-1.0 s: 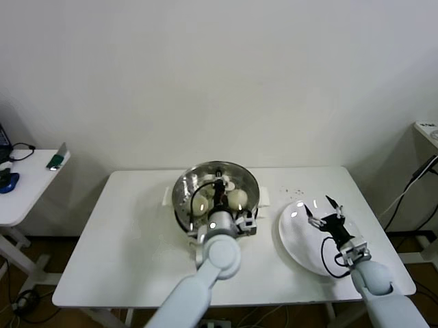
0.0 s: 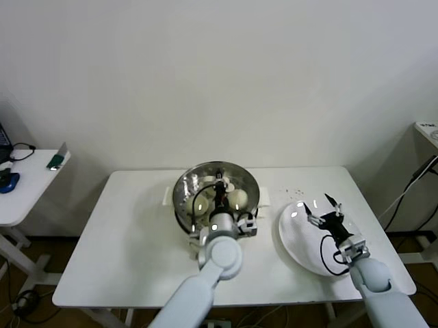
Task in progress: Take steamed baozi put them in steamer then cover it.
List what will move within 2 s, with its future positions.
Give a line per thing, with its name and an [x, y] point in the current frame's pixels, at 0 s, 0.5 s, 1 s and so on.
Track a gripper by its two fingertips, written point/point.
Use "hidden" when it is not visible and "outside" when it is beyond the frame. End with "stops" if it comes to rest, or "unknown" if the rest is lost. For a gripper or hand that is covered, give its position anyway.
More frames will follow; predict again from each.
robot's left gripper: [217, 171]/[217, 173] [215, 168]/[216, 180] [194, 166]/[200, 186] [142, 175]/[160, 193] [106, 202]/[136, 211]

